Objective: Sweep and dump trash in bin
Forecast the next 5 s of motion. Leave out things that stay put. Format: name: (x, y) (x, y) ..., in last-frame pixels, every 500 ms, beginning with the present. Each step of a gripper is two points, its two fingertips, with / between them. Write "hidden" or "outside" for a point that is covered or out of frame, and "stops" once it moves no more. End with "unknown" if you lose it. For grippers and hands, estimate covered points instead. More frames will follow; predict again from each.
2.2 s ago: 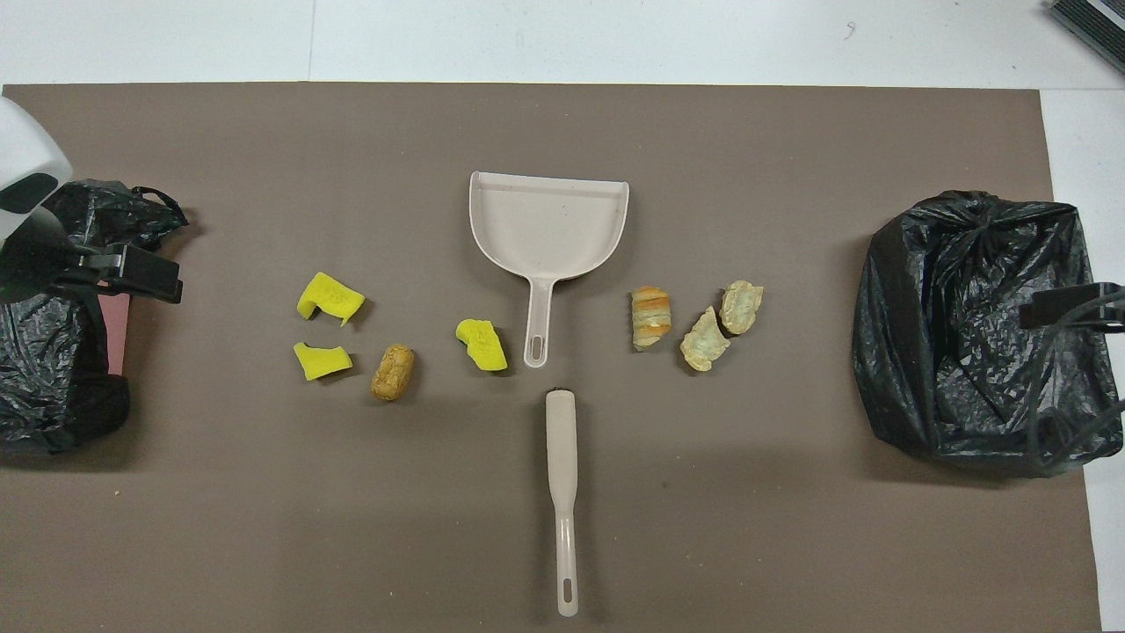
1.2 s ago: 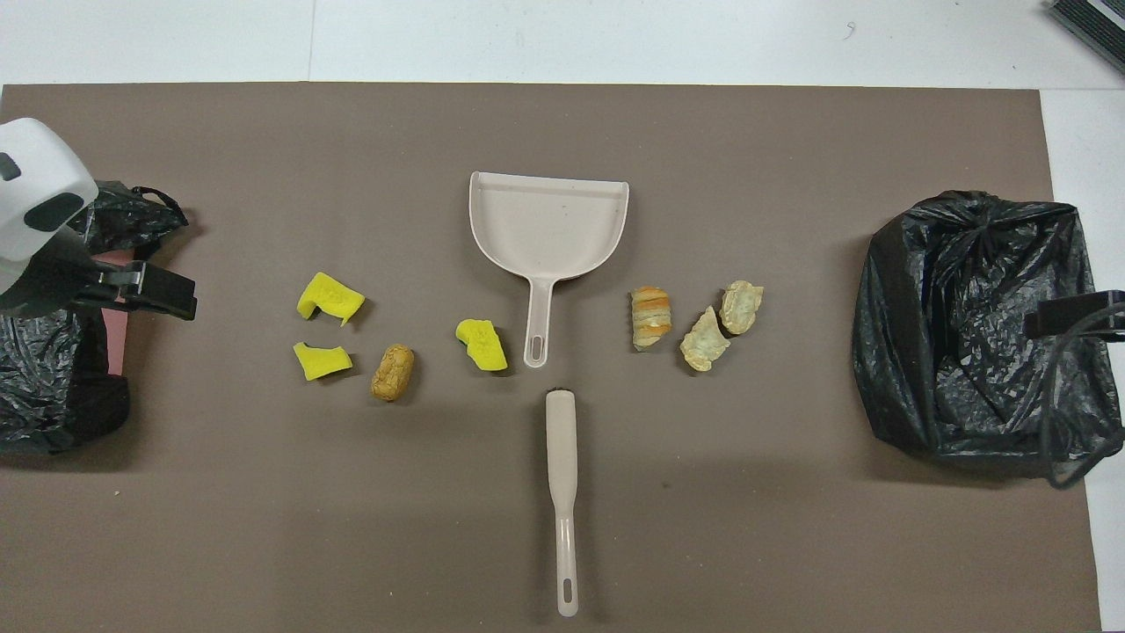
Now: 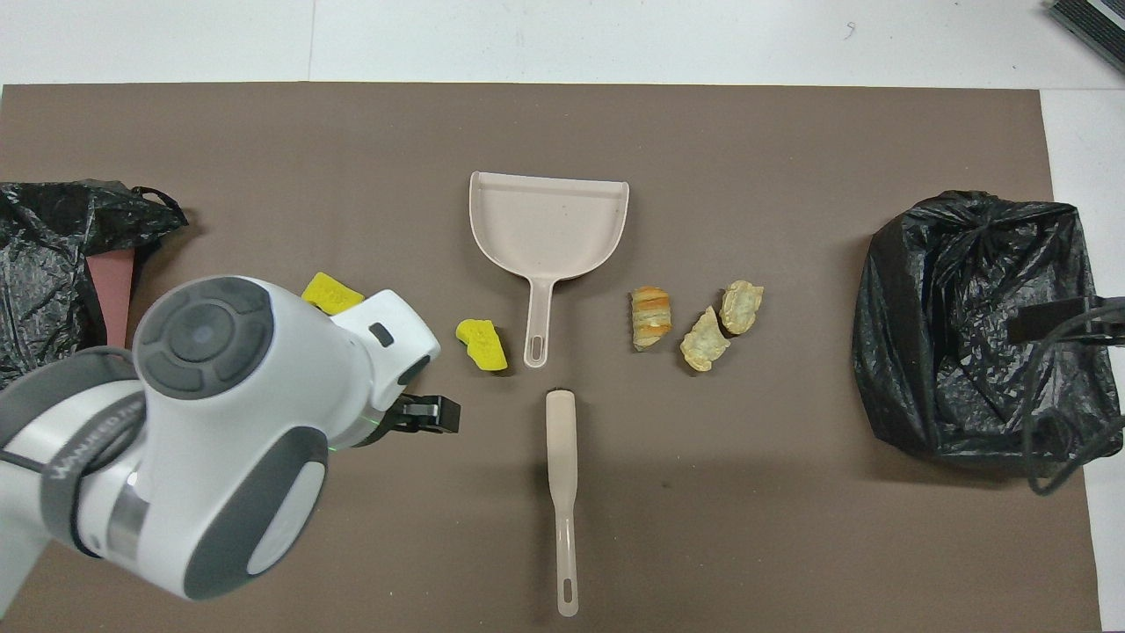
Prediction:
beige hand brush: (562, 501) (562, 501) (562, 501) (562, 501) (561, 501) (528, 492) (448, 436) (335, 361) (250, 324) (243, 322) (269, 333)
robot's left gripper: (435, 419)/(355, 415) (532, 475)/(458, 472) (590, 507)/(520, 508) (589, 519)/(527, 521) (578, 527)/(547, 528) (546, 531)/(528, 532) (461, 461)/(441, 464) (352, 386)/(333, 389) (250, 352)/(232, 354) (236, 348)/(219, 348) (278, 360)/(261, 360)
robot's right gripper: (1116, 332)/(1016, 330) (1115, 333)/(1014, 331) (1112, 335)/(1012, 332) (1112, 335)/(1012, 333) (1112, 335)/(1012, 333) (1112, 335)/(1012, 333) (1034, 326)/(938, 330) (780, 303)/(699, 304) (626, 322)/(558, 312) (578, 325)/(514, 318) (557, 331)/(527, 328)

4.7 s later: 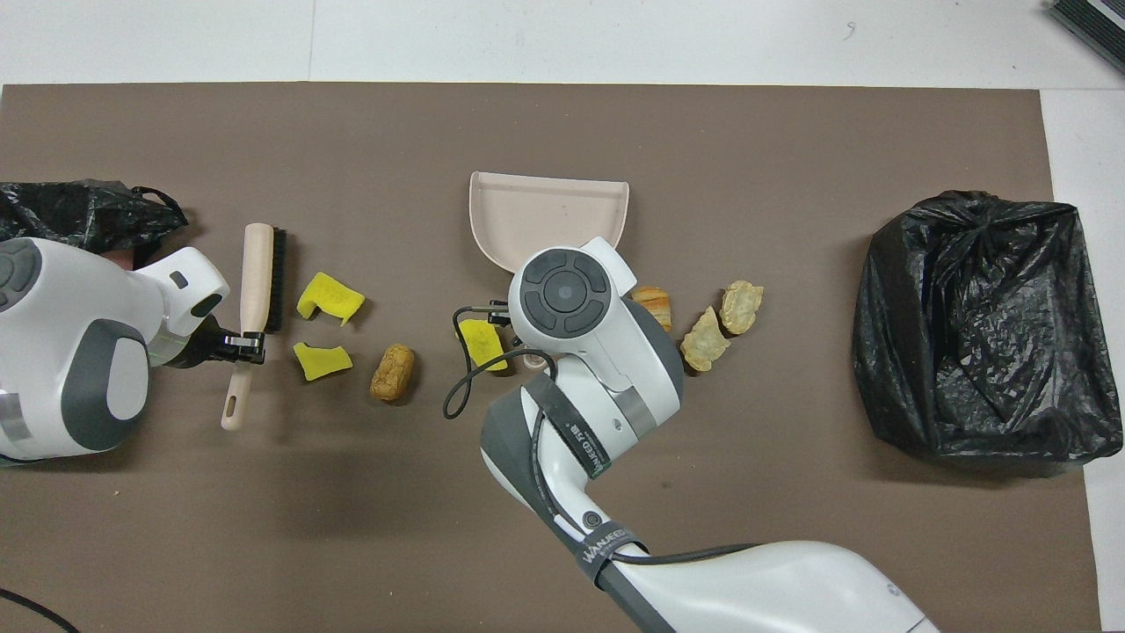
beige dustpan: (548, 251) (550, 253) (530, 229) (571, 306) (595, 366) (584, 383) (569, 376) stops
beige hand brush: (251, 325) (283, 339) (310, 355) (299, 352) (301, 359) (340, 379) (419, 403) (498, 421) (501, 397) (449, 401) (443, 439)
yellow sponge piece: (331, 297) (337, 299) (363, 306) (371, 308) (374, 309) (399, 315) (468, 320) (545, 326) stops
yellow sponge piece: (322, 360) (323, 360) (347, 376) (352, 380) (353, 382) (371, 403) (390, 426) (499, 457) (489, 438) stops
yellow sponge piece: (482, 343) (482, 343) (482, 343) (482, 343) (482, 343) (478, 339) (517, 334) (573, 355) (577, 368) stops
brown nugget: (394, 371) (394, 371) (394, 371) (396, 373) (397, 375) (405, 378) (450, 388) (521, 402) (537, 415) stops
robot's left gripper: (255, 353)/(238, 353) (289, 367)/(272, 366) (314, 381)/(298, 380) (321, 381)/(304, 381) (289, 389)/(272, 389) (341, 405)/(324, 404) (421, 429)/(404, 429) (512, 451)/(495, 451) (519, 421)/(501, 424) (473, 421)/(454, 426) (436, 466)/(419, 470)
robot's right gripper: (572, 325)/(520, 320) (553, 334)/(531, 333) (575, 317)/(553, 324) (691, 346)/(676, 367) (718, 374)/(714, 398) (682, 388)/(679, 411) (666, 387)/(661, 410) stops

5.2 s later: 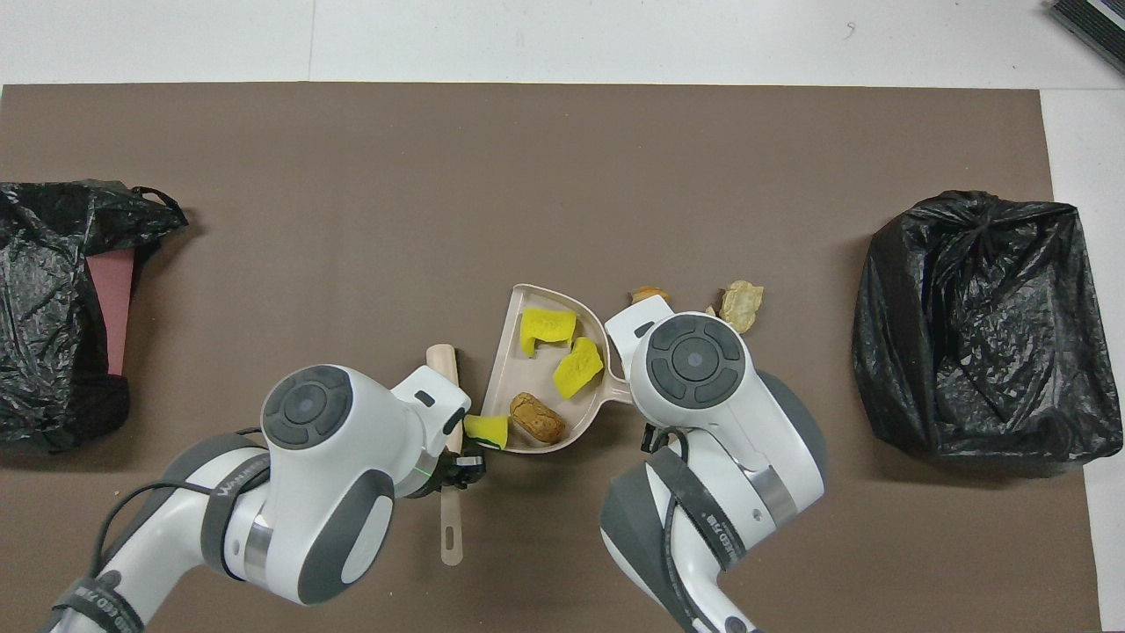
beige dustpan: (569, 371) (569, 371) (578, 359) (674, 311) (870, 299) (1042, 328) (1102, 347) (1098, 357) (1114, 367) (1101, 401) (1062, 394)
beige hand brush: (448, 454) (491, 467) (434, 432) (438, 439) (496, 485) (517, 508) (518, 510) (524, 517) stops
yellow sponge piece: (547, 329) (547, 329) (559, 315) (654, 263) (830, 251) (998, 287) (1038, 313) (1004, 337) (1001, 341) (976, 362) hidden
yellow sponge piece: (485, 431) (534, 431) (538, 419) (630, 376) (816, 373) (998, 406) (1057, 421) (1032, 434) (1020, 428) (1000, 423) hidden
yellow sponge piece: (577, 368) (578, 359) (590, 347) (690, 299) (874, 283) (1051, 310) (1095, 319) (1057, 328) (1047, 347) (1012, 349) hidden
brown nugget: (536, 418) (562, 405) (573, 391) (669, 348) (856, 338) (1037, 368) (1081, 382) (1018, 400) (1030, 396) hidden hidden
robot's left gripper: (457, 476)/(440, 479) (506, 492)/(489, 494) (450, 456)/(432, 460) (445, 456)/(427, 460) (522, 514)/(504, 518) (532, 529)/(515, 533) (534, 509)/(486, 520) (475, 419)/(410, 438) (371, 351)/(304, 369) (244, 316)/(166, 326) (174, 306)/(80, 315)
robot's right gripper: (665, 388)/(659, 411) (665, 388)/(659, 411) (675, 380)/(669, 402) (785, 331)/(777, 355) (996, 316)/(992, 342) outside outside outside outside outside outside

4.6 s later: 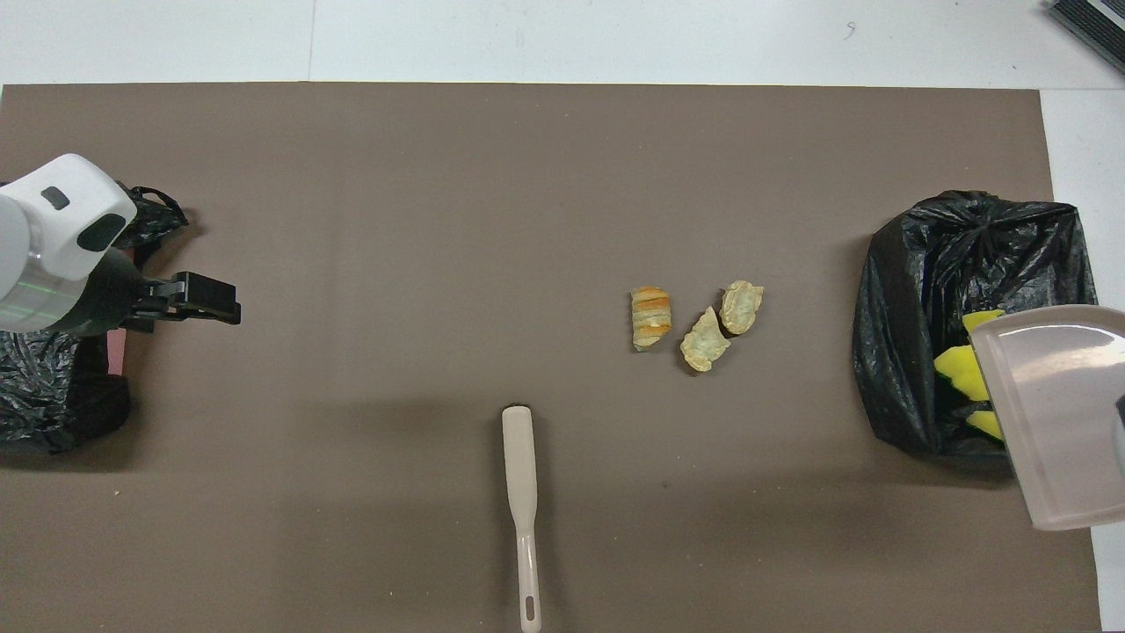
beige dustpan: (1090, 417) (1050, 384) (865, 283) (693, 235) (569, 221) (511, 214) (516, 222) stops
robot's left gripper: (231, 312)/(149, 321) (156, 306)/(59, 314) (140, 309)/(43, 309) stops
robot's right gripper: outside outside (999, 346)/(976, 369) (734, 330)/(707, 337) (594, 303)/(569, 305) (528, 297)/(505, 297) (538, 300)/(508, 300) (583, 290)/(512, 288) (570, 416)/(495, 425) (568, 510)/(497, 521) (566, 544)/(499, 555)

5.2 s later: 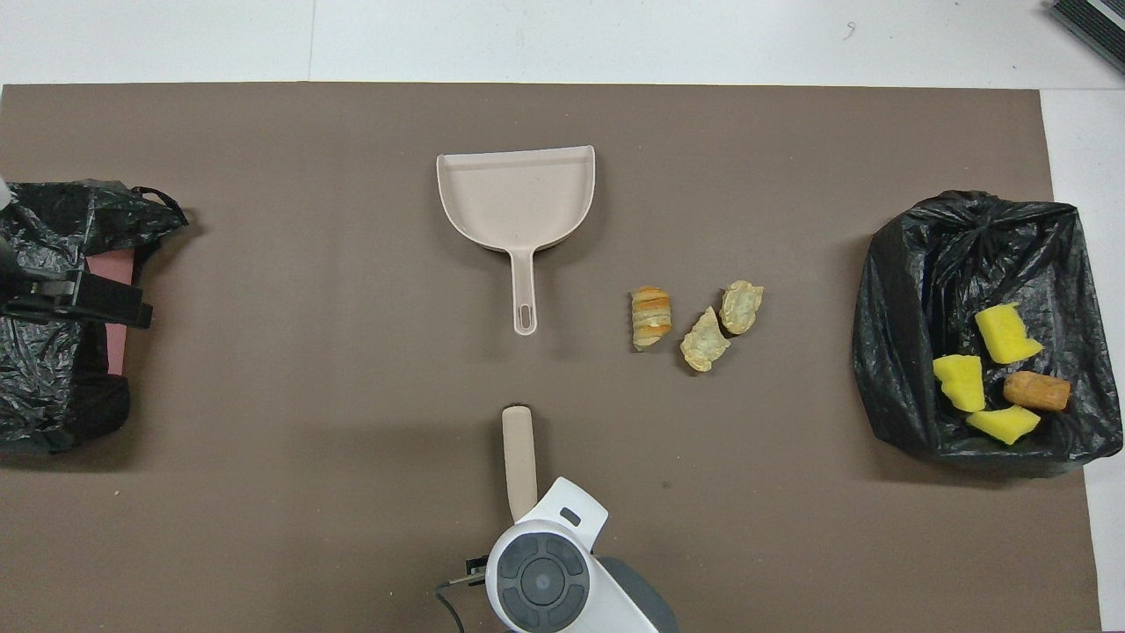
beige dustpan: (517, 223) (517, 223) (517, 223) (517, 223) (517, 223) (517, 224) (519, 224) (490, 204) (490, 236) (480, 289) (496, 326)
beige hand brush: (524, 517) (524, 517) (546, 496) (657, 450) (744, 396) (766, 377) (749, 379) (798, 407) (786, 404) (775, 400) (703, 402)
orange striped bread piece: (650, 316) (650, 316) (650, 316) (650, 316) (650, 316) (650, 316) (650, 316) (650, 316) (650, 316) (650, 316) (622, 318)
pale bread piece: (705, 341) (705, 341) (705, 341) (705, 341) (705, 341) (700, 344) (680, 355) (680, 355) (680, 355) (680, 355) (656, 363)
pale bread piece: (742, 306) (742, 306) (742, 306) (742, 306) (742, 306) (733, 313) (701, 320) (701, 320) (701, 320) (701, 320) (668, 322)
robot's left gripper: (139, 315)/(42, 312) (147, 306)/(50, 301) (308, 282)/(220, 274) (436, 269)/(359, 264) (520, 270)/(452, 269) (553, 291)/(493, 290) (529, 284)/(508, 284) (474, 272)/(452, 267) (431, 298)/(416, 282) (389, 315)/(384, 293) (410, 345)/(408, 323)
robot's right gripper: (563, 550)/(496, 562) (555, 566)/(513, 574) (564, 544)/(544, 547) (686, 495)/(664, 496) (813, 408)/(792, 409) (774, 420)/(756, 423) (774, 421)/(755, 424) (826, 454)/(805, 456) (810, 448)/(790, 451) (797, 443)/(777, 445) (718, 429)/(700, 431)

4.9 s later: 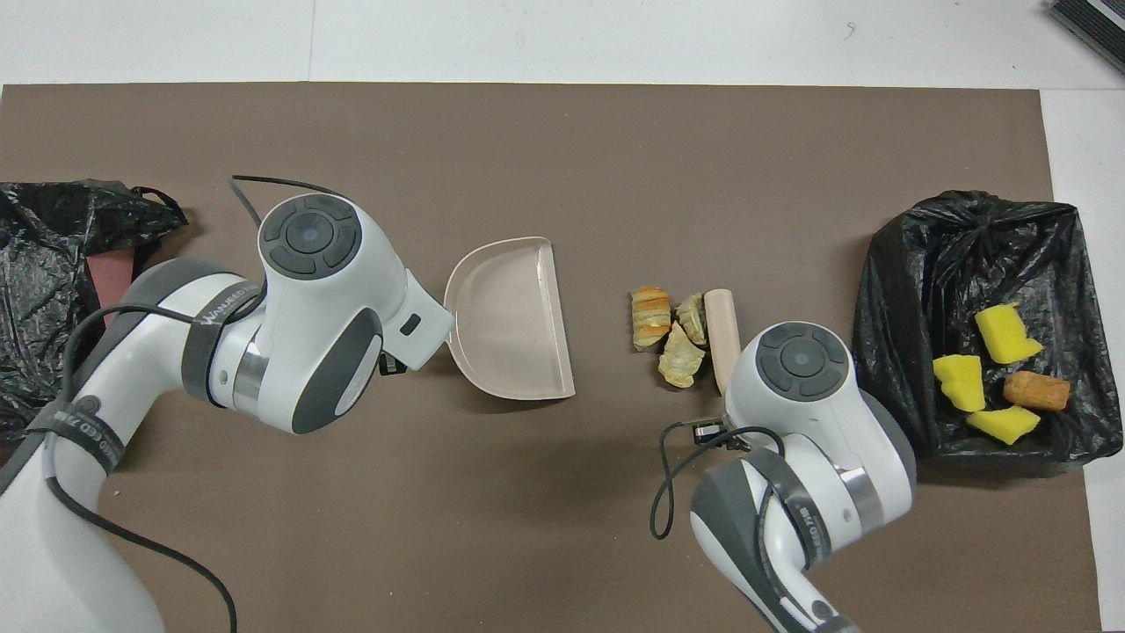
beige dustpan: (490, 322) (511, 337) (518, 325) (516, 311) (482, 288) (432, 244) (354, 224) (240, 229) (114, 258) (27, 297) (6, 322)
beige hand brush: (731, 397) (626, 413) (637, 433) (639, 465) (607, 519) (578, 520) (571, 516) stops
orange striped bread piece: (650, 316) (547, 323) (540, 313) (527, 300) (486, 278) (428, 236) (351, 217) (242, 222) (121, 248) (23, 282) hidden
pale bread piece: (680, 355) (592, 385) (579, 372) (560, 359) (520, 339) (472, 303) (401, 285) (291, 289) (166, 319) (63, 357) hidden
pale bread piece: (694, 318) (596, 330) (581, 320) (562, 307) (523, 284) (470, 240) (395, 218) (286, 223) (164, 252) (62, 290) hidden
robot's left gripper: (403, 340)/(401, 318) (429, 355)/(427, 334) (437, 360)/(433, 338) (433, 343)/(429, 322) (383, 320)/(379, 299) (319, 287)/(316, 262) (237, 271)/(234, 245) (115, 273)/(111, 247) outside outside outside
robot's right gripper: (747, 437)/(728, 439) (644, 456)/(626, 458) (622, 469)/(603, 470) (661, 530)/(639, 531) (627, 586)/(607, 587) (594, 578)/(575, 580) (586, 560)/(562, 561) (601, 507)/(531, 506) (662, 415)/(586, 411) (866, 321)/(781, 311) (1065, 298)/(968, 290)

